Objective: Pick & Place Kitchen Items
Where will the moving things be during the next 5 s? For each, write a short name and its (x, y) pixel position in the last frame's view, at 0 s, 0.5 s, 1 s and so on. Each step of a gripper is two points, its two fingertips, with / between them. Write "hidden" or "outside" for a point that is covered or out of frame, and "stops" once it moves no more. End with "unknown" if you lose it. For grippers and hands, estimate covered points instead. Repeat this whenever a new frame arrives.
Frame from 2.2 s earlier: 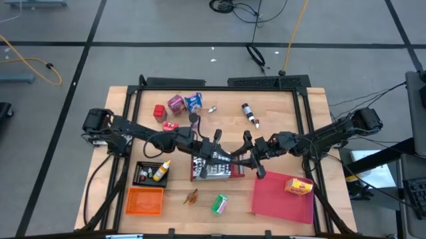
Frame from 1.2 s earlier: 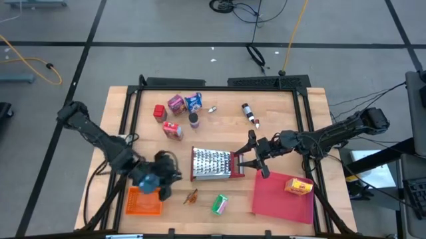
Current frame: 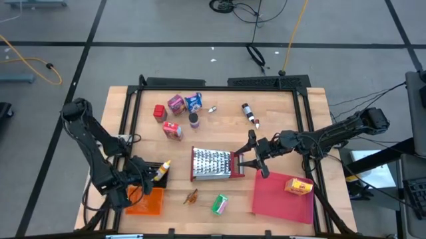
small red bottle with white cap: (257, 123) (257, 123) hidden hidden hidden hidden hidden hidden (238, 131) (237, 146) (236, 152)
robot's left gripper: (155, 171)/(157, 173) (158, 164)/(162, 170) (165, 152)/(170, 158) (175, 145)/(180, 151) (184, 141)/(188, 148) (186, 138)/(190, 145) (187, 137)/(191, 144) (191, 136)/(195, 143) (201, 136)/(205, 144) (217, 142)/(218, 151) (227, 144)/(226, 153)
robot's right gripper: (237, 164)/(234, 154) (234, 154)/(234, 144) (239, 128)/(243, 122) (251, 122)/(256, 118) (255, 123)/(261, 120) (255, 126)/(261, 122) (259, 125)/(261, 124) (255, 122)/(257, 121) (237, 133)/(237, 131) (239, 150)/(238, 148) (235, 154)/(235, 151)

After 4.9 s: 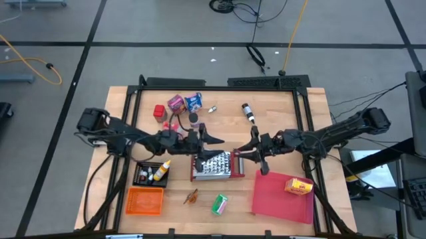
robot's left gripper: (224, 143)/(224, 152) (236, 149)/(235, 158) (237, 149)/(236, 158) (237, 149)/(237, 153) (237, 151)/(237, 153) (226, 150)/(226, 151) (185, 155)/(185, 156) (156, 162)/(157, 164) (149, 165)/(150, 167) (150, 165)/(153, 166) (152, 159)/(160, 165)
robot's right gripper: (236, 154)/(236, 151) (234, 153)/(234, 150) (234, 152)/(234, 150) (235, 152)/(234, 150) (235, 155)/(234, 149) (240, 153)/(239, 144) (240, 146)/(241, 138) stops

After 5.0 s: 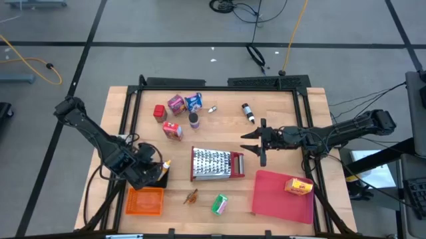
dark bottle with white label: (248, 112) (248, 112) (248, 112) (248, 112) (246, 112) (244, 111) (240, 116) (232, 127) (233, 139) (234, 141) (230, 141)
robot's left gripper: (152, 159)/(160, 165) (174, 148)/(180, 157) (181, 135)/(188, 144) (183, 127)/(190, 136) (183, 125)/(191, 134) (184, 126)/(191, 134) (184, 126)/(191, 135) (193, 128)/(198, 139) (212, 136)/(215, 149) (228, 133)/(229, 146) (229, 136)/(229, 148)
robot's right gripper: (240, 145)/(241, 137) (244, 122)/(248, 117) (247, 117)/(252, 112) (248, 115)/(253, 112) (246, 117)/(251, 114) (248, 118)/(251, 115) (244, 119)/(247, 116) (237, 133)/(238, 129) (237, 145)/(236, 140) (236, 147)/(236, 142) (233, 147)/(233, 142)

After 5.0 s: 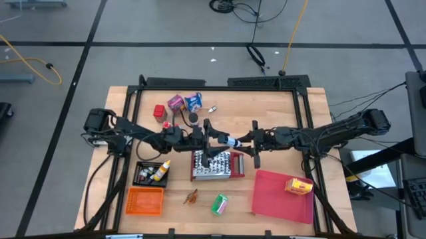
dark bottle with white label: (230, 141) (230, 141) (213, 143) (180, 161) (160, 175) (146, 178) hidden hidden hidden hidden hidden
robot's left gripper: (229, 136)/(229, 148) (229, 139)/(229, 145) (219, 141)/(219, 146) (186, 157)/(187, 162) (165, 166)/(167, 170) (150, 169)/(153, 172) (150, 171)/(153, 174) (150, 166)/(156, 173) (160, 171)/(164, 180) (178, 184)/(180, 193) (185, 192)/(188, 200)

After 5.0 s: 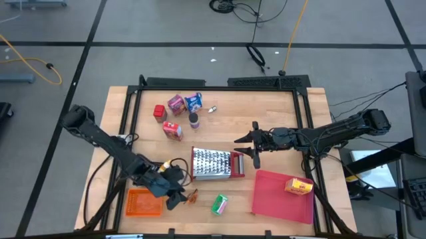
brown and orange snack packet: (192, 197) (192, 197) (192, 196) (183, 196) (167, 197) (150, 198) (147, 198) (150, 197) stops
robot's left gripper: (185, 192)/(188, 200) (189, 193)/(193, 202) (188, 193)/(191, 199) (187, 197)/(187, 197) (165, 195)/(165, 195) (148, 197)/(148, 197) (144, 199)/(144, 199) (145, 195)/(145, 195) (147, 195)/(148, 195) (146, 191)/(153, 196) (149, 171)/(155, 178)

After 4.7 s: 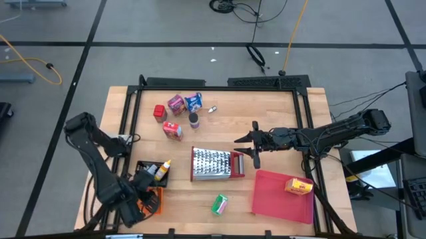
pink and red carton: (172, 131) (172, 131) (172, 131) (172, 131) (172, 131) (172, 131) (172, 131) (169, 130) (171, 129) (192, 133) (208, 146)
robot's left gripper: (147, 186)/(154, 192) (152, 156)/(157, 164) (156, 131)/(159, 140) (160, 113)/(163, 123) (169, 113)/(170, 124) (172, 121)/(173, 132) (174, 123)/(173, 133) (174, 125)/(173, 131) (169, 127)/(169, 128) (189, 132)/(189, 132) (202, 143)/(202, 143)
robot's right gripper: (234, 149)/(234, 142) (234, 149)/(234, 142) (234, 149)/(234, 142) (234, 149)/(234, 142) (234, 149)/(234, 142) (234, 149)/(234, 142) (234, 149)/(234, 143) (234, 149)/(235, 143) (232, 145)/(233, 138) (224, 138)/(225, 131) (212, 144)/(212, 135)

